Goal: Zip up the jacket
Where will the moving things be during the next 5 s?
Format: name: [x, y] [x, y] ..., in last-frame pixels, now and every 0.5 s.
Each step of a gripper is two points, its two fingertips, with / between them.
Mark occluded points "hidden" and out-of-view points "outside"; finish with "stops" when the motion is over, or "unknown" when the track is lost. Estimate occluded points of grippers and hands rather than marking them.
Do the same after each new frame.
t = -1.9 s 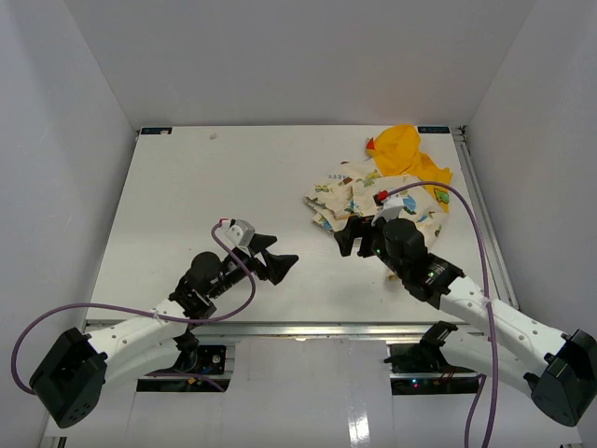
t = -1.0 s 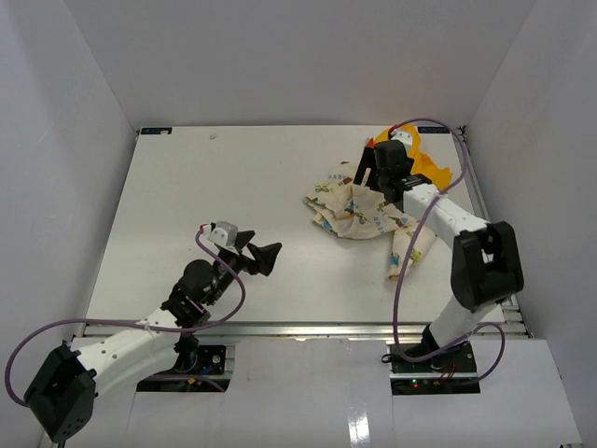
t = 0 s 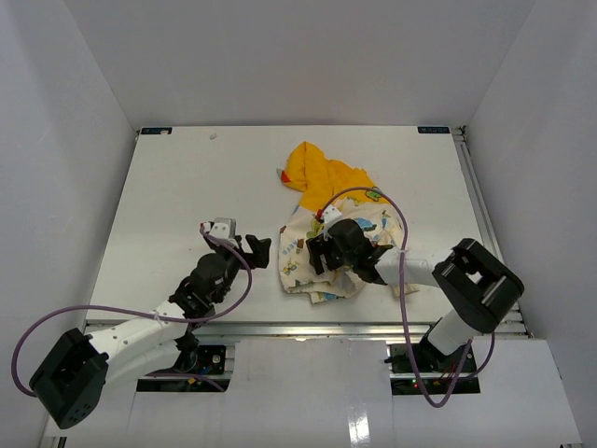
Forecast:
yellow and cream printed jacket: [337, 230] [340, 232] [338, 232] [329, 230] [328, 231] [326, 235] stops
robot's left gripper: [241, 235]/[268, 238] [260, 241]/[284, 245] [288, 253]/[288, 253] [253, 236]/[266, 236] [276, 244]/[292, 253] [312, 240]/[321, 252] [328, 239]/[334, 248] [331, 251]/[331, 251] [329, 242]/[329, 242] [327, 238]/[327, 238] [328, 244]/[328, 244]
robot's right gripper: [310, 260]/[331, 248] [317, 241]/[336, 234] [332, 246]/[334, 245] [353, 250]/[353, 250] [335, 244]/[335, 244] [334, 259]/[334, 259] [333, 259]/[333, 259] [328, 266]/[338, 256] [325, 264]/[340, 255] [322, 263]/[331, 259] [314, 264]/[331, 259]

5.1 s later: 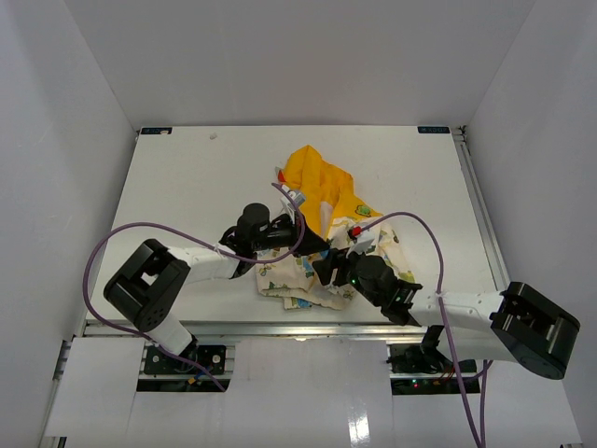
yellow and cream printed jacket: [327, 237] [320, 240] [320, 241] [317, 245] stops
robot's left gripper: [329, 245]/[329, 245] [330, 247]/[330, 247] [326, 249]/[330, 257] [324, 243]/[330, 257] [325, 255]/[327, 266] [329, 265]/[329, 265] [331, 263]/[331, 263] [330, 255]/[330, 255] [330, 251]/[330, 251] [331, 255]/[331, 255] [332, 259]/[332, 259]
robot's right gripper: [313, 263]/[330, 258] [319, 259]/[321, 259] [322, 264]/[323, 263] [321, 271]/[321, 270] [319, 272]/[320, 272] [319, 276]/[322, 271] [334, 263]/[340, 259] [339, 257]/[348, 254] [331, 262]/[337, 259] [325, 267]/[334, 262] [323, 267]/[332, 260]

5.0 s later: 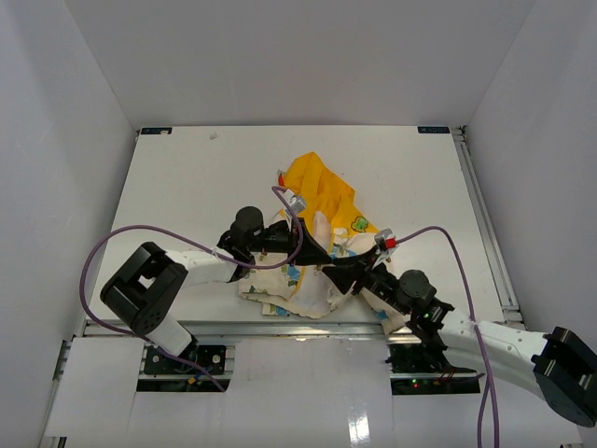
robot's left gripper: [332, 259]/[332, 259] [331, 259]/[331, 259] [331, 260]/[331, 260] [331, 260]/[331, 260] [325, 248]/[329, 259] [315, 247]/[320, 259] [314, 258]/[318, 270] [318, 262]/[321, 271] [322, 267]/[322, 267] [317, 263]/[317, 263] [309, 261]/[314, 267]

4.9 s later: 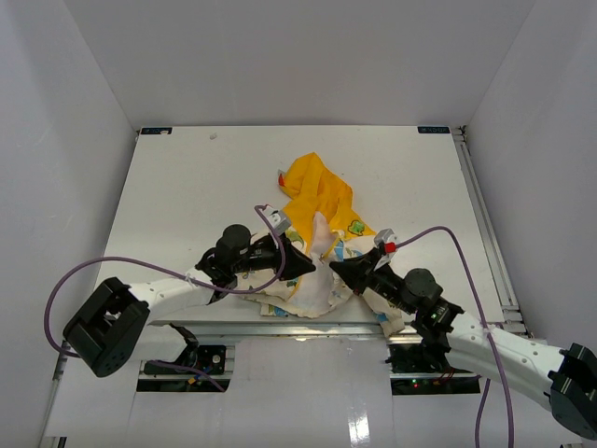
yellow and cream printed jacket: [317, 248] [317, 248] [317, 249] [320, 251] [322, 252] [328, 250] [328, 252] [327, 254] [326, 258] [318, 265] [313, 267]
robot's left gripper: [312, 261]/[316, 267] [287, 250]/[299, 256] [280, 283]/[295, 290] [286, 288]/[297, 295] [293, 292]/[293, 292] [297, 263]/[297, 263] [299, 258]/[299, 258] [302, 262]/[302, 262] [299, 260]/[299, 260] [295, 261]/[295, 261] [297, 253]/[300, 256]
robot's right gripper: [330, 262]/[330, 262] [333, 262]/[333, 262] [336, 263]/[336, 263] [336, 264]/[336, 264] [336, 264]/[336, 264] [334, 268]/[334, 268] [327, 276]/[327, 276] [327, 277]/[327, 276] [323, 281]/[323, 281] stops

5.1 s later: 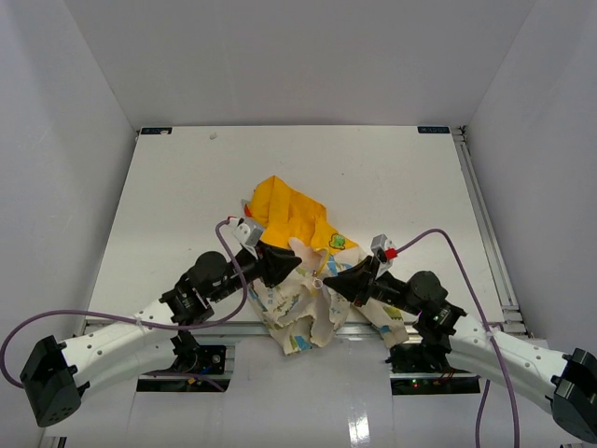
robot's left gripper: [294, 252]/[301, 258] [286, 275]/[300, 282] [303, 289]/[317, 300] [306, 302]/[320, 316] [301, 304]/[310, 313] [306, 293]/[318, 306] [314, 298]/[322, 310] [307, 304]/[314, 315] [295, 311]/[303, 321] [293, 308]/[302, 320] [291, 306]/[300, 317]
robot's right gripper: [323, 278]/[324, 278] [330, 274]/[330, 274] [336, 270]/[336, 270] stops

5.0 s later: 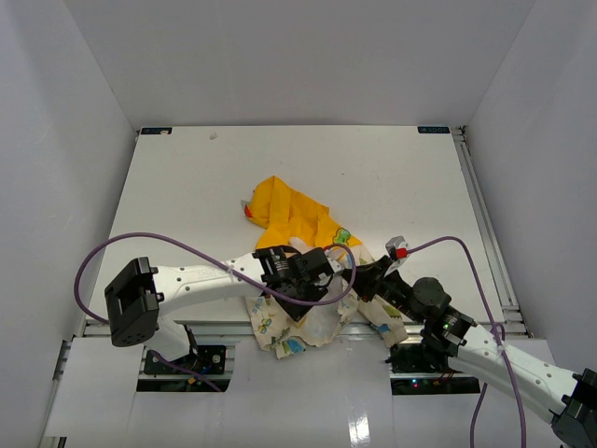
robot's left gripper: [290, 306]/[300, 316] [296, 314]/[303, 323] [293, 315]/[302, 325] [298, 323]/[298, 323] [300, 291]/[300, 291] [304, 273]/[304, 273] [303, 274]/[303, 274] [305, 282]/[305, 282] [305, 288]/[305, 288] stops
robot's right gripper: [340, 270]/[340, 269] [340, 270]/[340, 270] [340, 270]/[340, 270] [341, 269]/[341, 269] [336, 273]/[336, 273] [327, 283]/[327, 283] [321, 293]/[321, 293] stops

